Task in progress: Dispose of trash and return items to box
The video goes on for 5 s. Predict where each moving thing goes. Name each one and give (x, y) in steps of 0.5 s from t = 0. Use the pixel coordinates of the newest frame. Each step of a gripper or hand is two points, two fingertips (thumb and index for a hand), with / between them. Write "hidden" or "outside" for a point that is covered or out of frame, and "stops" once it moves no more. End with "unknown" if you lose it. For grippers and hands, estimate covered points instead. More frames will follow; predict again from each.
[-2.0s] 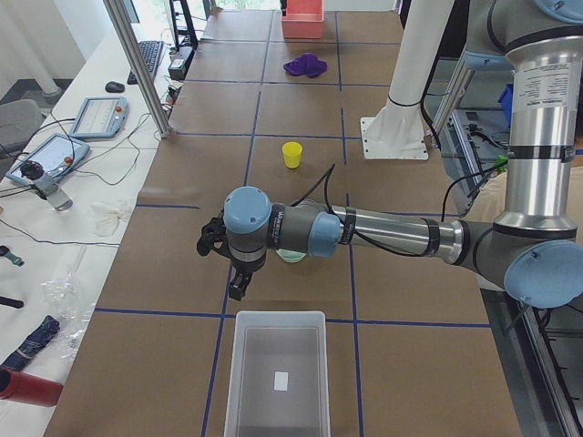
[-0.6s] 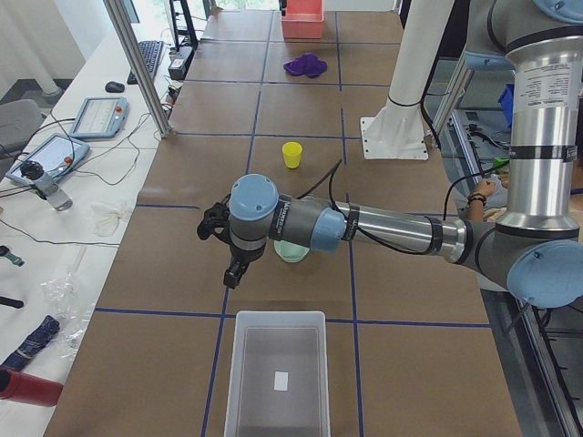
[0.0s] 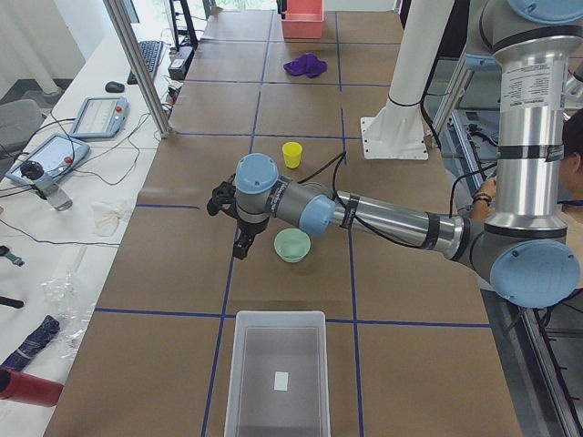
yellow cup: (291, 155) (291, 155) (291, 155) (291, 155) (291, 155) (291, 155) (287, 153) (273, 148) (258, 167) (243, 219) hidden
hand on the left: (500, 180)/(497, 176) (502, 181)/(500, 174) (503, 182)/(502, 171) (504, 184)/(502, 173) (504, 187)/(500, 178) (505, 190)/(500, 183) (507, 191)/(501, 185) (507, 191)/(502, 185) (507, 191)/(502, 185) outside outside
hand on the right: outside outside outside (509, 177)/(502, 177) outside outside (559, 151)/(549, 146) (564, 154)/(554, 149) (564, 156)/(554, 150) (553, 155)/(542, 149) (535, 155)/(524, 152)
robot's left gripper: (242, 257)/(258, 231) (264, 203)/(272, 179) (285, 167)/(285, 148) (291, 161)/(290, 144) (292, 166)/(291, 150) (294, 169)/(294, 158) (295, 166)/(295, 162) (281, 146)/(281, 146) (255, 173)/(255, 172) (231, 246)/(232, 245) (249, 332)/(250, 331)

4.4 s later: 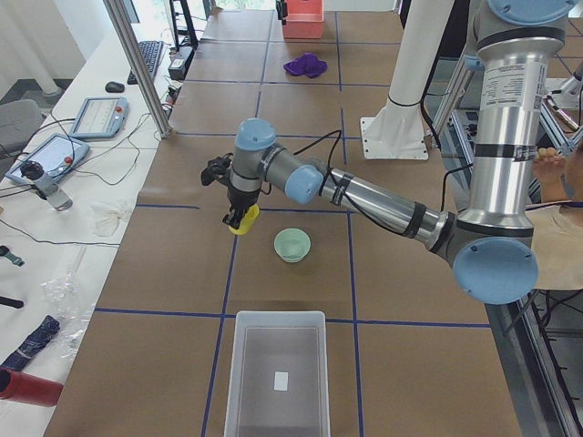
yellow cup: (243, 219) hidden hidden hidden hidden hidden (287, 346) stops
purple cloth: (305, 66) (305, 66) (305, 66) (305, 66) (305, 66) (305, 66) (305, 66) (305, 66) (305, 64) (298, 42) (292, 20)
hand on the right: (557, 155)/(546, 148) (539, 155)/(528, 151) (521, 155)/(510, 154) (507, 156)/(495, 157) (508, 157)/(497, 157) (508, 157)/(497, 157) (507, 156)/(497, 156) outside outside outside (513, 155)/(506, 155)
robot's left gripper: (235, 228)/(236, 227) (241, 318)/(242, 317) (272, 360)/(273, 359) (280, 366)/(281, 365) (283, 359)/(284, 358) (274, 358)/(284, 339) (246, 316)/(260, 286) (234, 278)/(245, 249) (240, 252)/(249, 224) (249, 236)/(256, 211) (252, 234)/(259, 210)
robot's right gripper: (285, 26)/(281, 21) (285, 27)/(281, 22) (285, 27)/(281, 22) (286, 29)/(282, 24) (286, 31)/(282, 26) (287, 34)/(283, 29) (296, 49)/(296, 42) (304, 59)/(306, 52) (309, 66)/(311, 58) (306, 56)/(306, 55) (293, 7)/(293, 7)

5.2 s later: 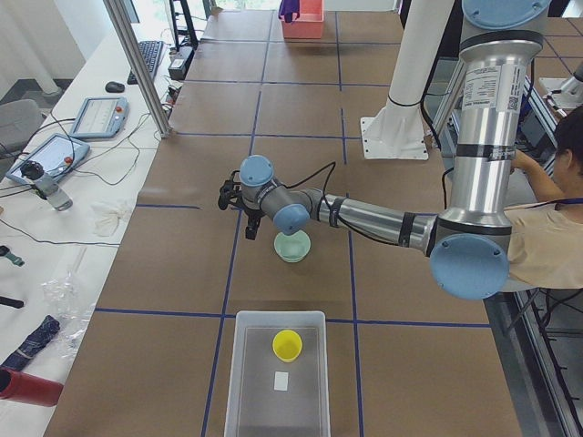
pale green bowl: (291, 245) (291, 245) (291, 245) (291, 245) (291, 245) (283, 245) (276, 245) (270, 281) (267, 357) (271, 386) (277, 401)
purple cloth: (289, 9) (296, 9) (303, 10) (307, 11) stops
hand on the right: (513, 155)/(506, 155) outside outside outside outside outside outside outside (511, 160)/(500, 160) (510, 169)/(500, 170) (508, 180)/(501, 183)
robot's left gripper: (253, 235)/(260, 211) (253, 246)/(259, 222) (266, 268)/(271, 244) (281, 272)/(287, 248) (289, 272)/(295, 252) (292, 261)/(293, 260) (280, 243)/(281, 242) (245, 301)/(245, 300) (249, 384)/(249, 382) (266, 409)/(267, 408) (273, 416)/(274, 412)
robot's right gripper: outside outside outside outside outside outside outside (290, 7)/(291, 2) (291, 10)/(292, 5) stops

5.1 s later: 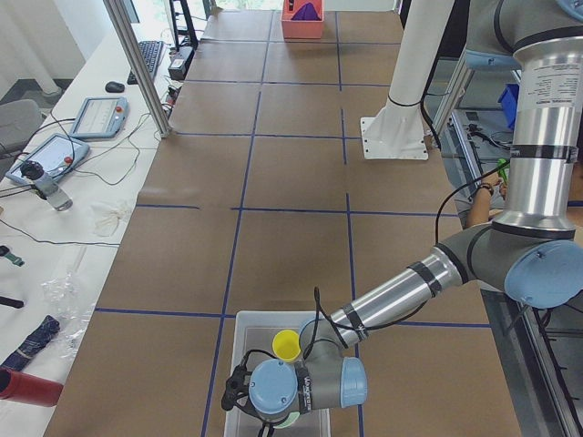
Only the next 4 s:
hand on the left: (503, 178)/(499, 170) (503, 178)/(499, 170) (503, 178)/(499, 170) (502, 177)/(498, 170) (501, 177)/(497, 169) (504, 174)/(500, 166) (508, 170)/(504, 162) stops
hand on the right: (507, 182)/(501, 186) (509, 182)/(502, 186) (508, 181)/(501, 185) (506, 180)/(498, 184) outside outside outside (514, 172)/(505, 176) (515, 172)/(506, 176)
robot's left gripper: (272, 419)/(275, 410) (249, 407)/(260, 372) (225, 334)/(239, 300) (228, 291)/(242, 261) (232, 277)/(245, 248) (240, 281)/(254, 253) (256, 299)/(267, 269) (261, 303)/(269, 272) (267, 302)/(274, 270)

